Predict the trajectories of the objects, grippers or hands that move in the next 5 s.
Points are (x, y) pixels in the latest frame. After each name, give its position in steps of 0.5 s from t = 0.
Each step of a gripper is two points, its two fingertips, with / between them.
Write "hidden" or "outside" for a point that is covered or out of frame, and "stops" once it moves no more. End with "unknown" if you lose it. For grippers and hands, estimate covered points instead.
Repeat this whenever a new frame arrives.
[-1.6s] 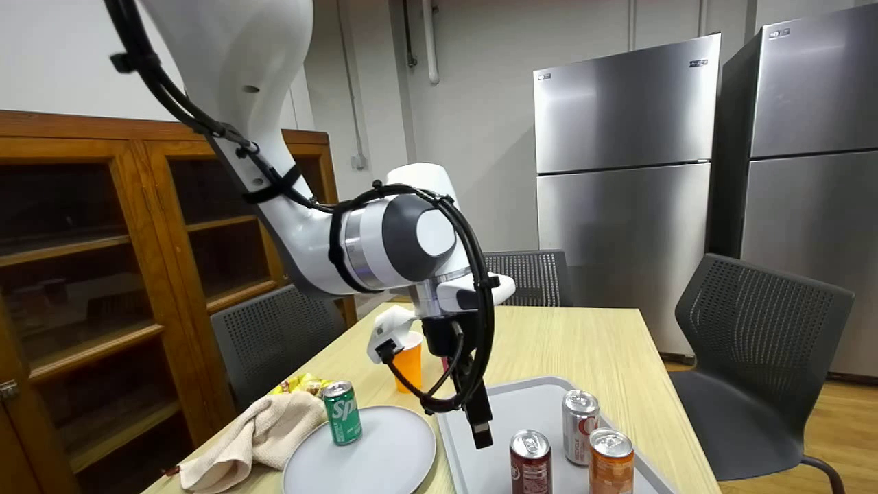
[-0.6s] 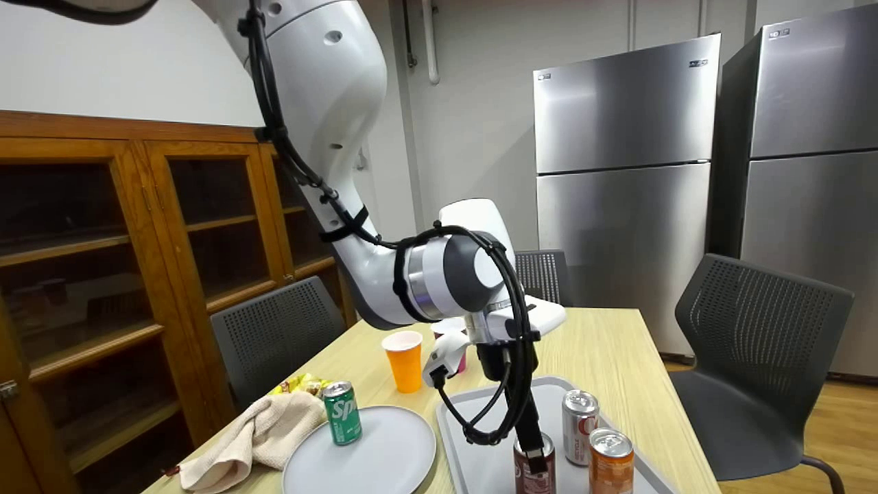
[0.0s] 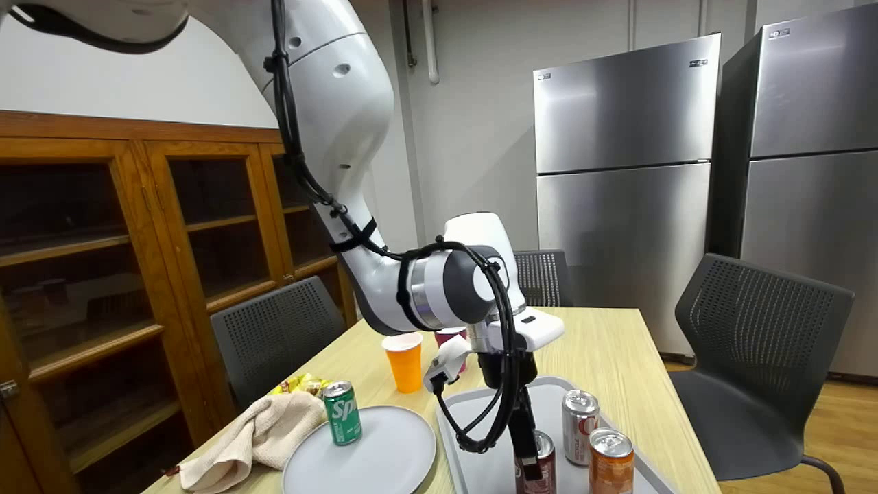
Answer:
gripper: (537, 477)/(527, 440) (537, 481)/(531, 453) (532, 468)/(526, 443) (501, 427)/(494, 405) (487, 431)/(480, 408) (495, 434)/(486, 401) (506, 454)/(498, 417) (507, 473)/(506, 431) (518, 476)/(520, 434) (531, 489)/(534, 445) (541, 493)/(542, 462)

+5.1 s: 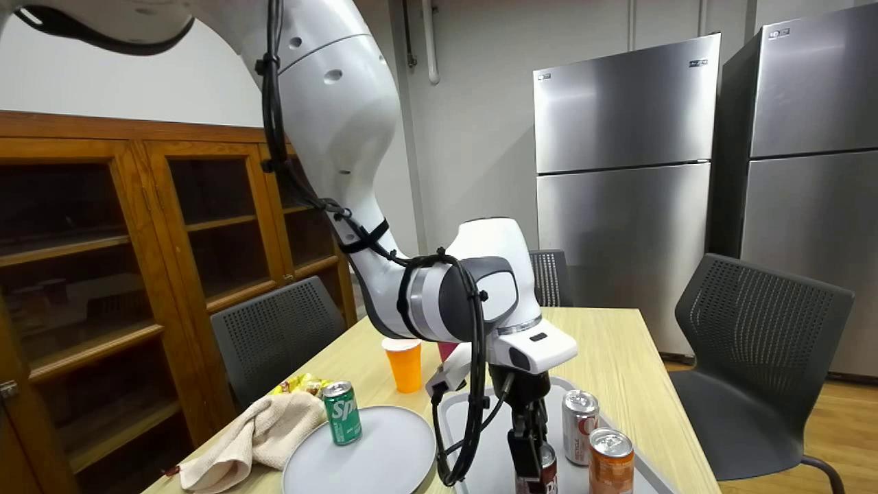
dark red Dr Pepper can: (536, 479) (516, 456) (490, 431) (438, 414) (389, 402) (357, 404) (354, 405) (365, 403) (376, 401) (385, 402) (387, 408)
gripper: (541, 493)/(542, 462) (533, 476)/(534, 447) (496, 435)/(495, 410) (448, 410)/(446, 390) (394, 399)/(392, 381) (358, 403)/(355, 386) (360, 402)/(357, 386) (370, 399)/(366, 384) (383, 397)/(378, 383) (391, 398)/(386, 384) (394, 402)/(389, 388)

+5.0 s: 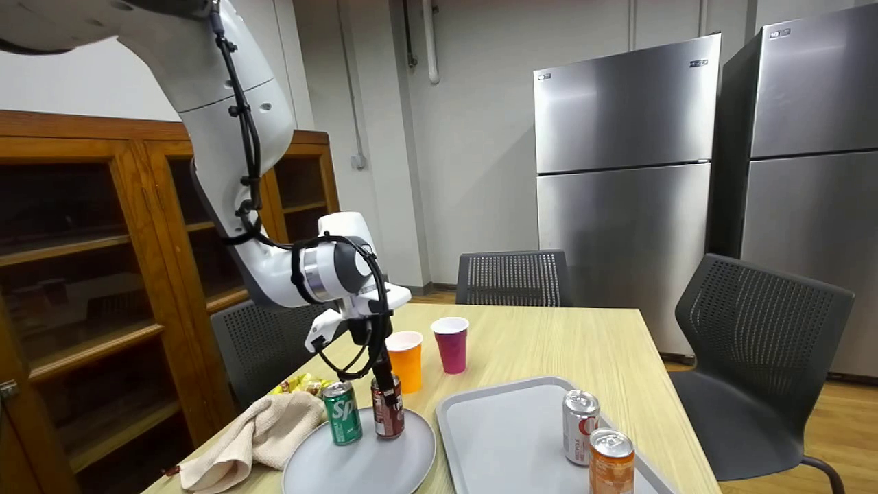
gripper: (394, 402)/(389, 388) (400, 398)/(393, 378) (418, 383)/(410, 364) (448, 389)/(439, 368) (467, 396)/(458, 374) (467, 397)/(458, 374) (468, 400)/(459, 377) (477, 398)/(468, 373) (505, 402)/(491, 376) (525, 410)/(505, 383) (538, 414)/(518, 387)

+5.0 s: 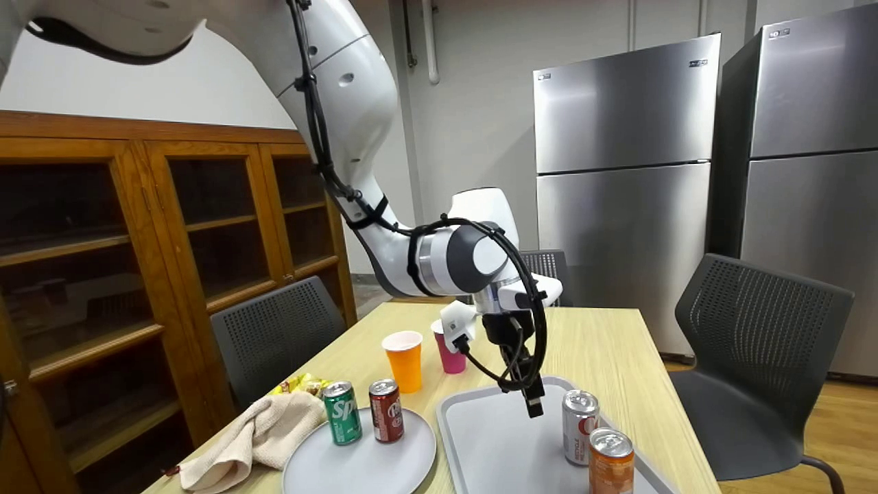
silver Diet Coke can: (582, 428) (582, 428) (582, 428) (582, 427) (581, 424) (567, 416) (535, 412) (495, 411) (456, 410) (429, 413) (403, 416)
gripper: (538, 414)/(518, 387) (557, 419)/(536, 391) (575, 419)/(554, 390) (591, 421)/(569, 392) (593, 421)/(577, 402) (584, 414)/(567, 396) (551, 405)/(532, 389) (512, 405)/(491, 391) (470, 404)/(448, 392) (437, 403)/(414, 393) (418, 405)/(394, 396)

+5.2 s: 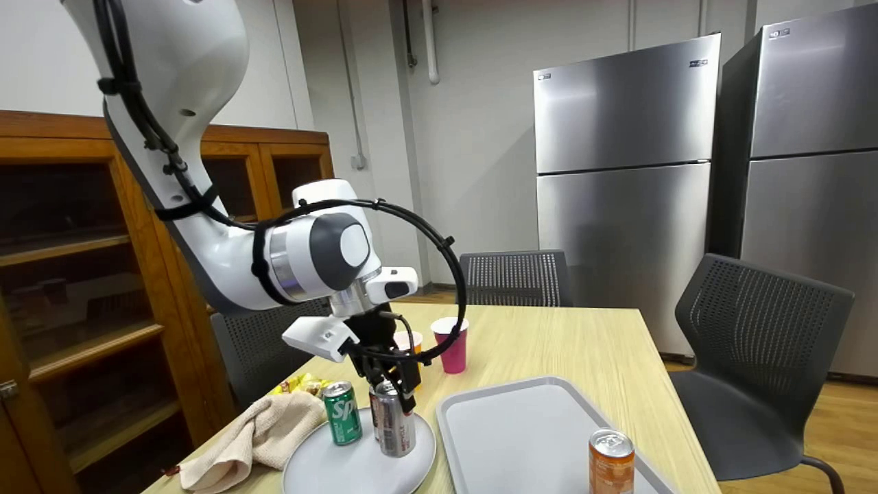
silver Diet Coke can: (394, 419) (374, 425) (356, 428) (341, 434) (332, 443) (331, 449) stops
gripper: (410, 407)/(385, 399) (387, 415)/(361, 408) (372, 412)/(346, 407) (355, 419)/(327, 416) (346, 428)/(319, 424) (345, 434)/(318, 430) (345, 437)/(319, 432) (352, 429)/(315, 421) (363, 412)/(327, 402) (387, 393)/(353, 381) (423, 382)/(392, 366)

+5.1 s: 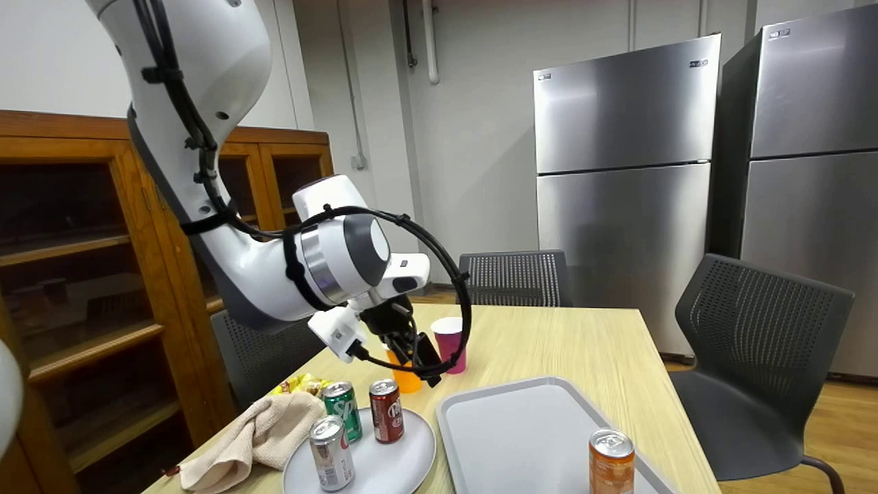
orange soda can: (610, 469) (610, 469) (610, 469) (610, 469) (610, 469) (610, 469) (610, 469) (610, 469) (610, 468) (606, 463) (595, 450)
gripper: (435, 380)/(405, 363) (470, 387)/(446, 364) (491, 392)/(465, 370) (540, 395)/(502, 377) (591, 405)/(542, 387) (623, 424)/(569, 403) (636, 443)/(581, 419) (639, 458)/(583, 432) (640, 470)/(587, 443) (634, 465)/(596, 445) (614, 439)/(578, 423)

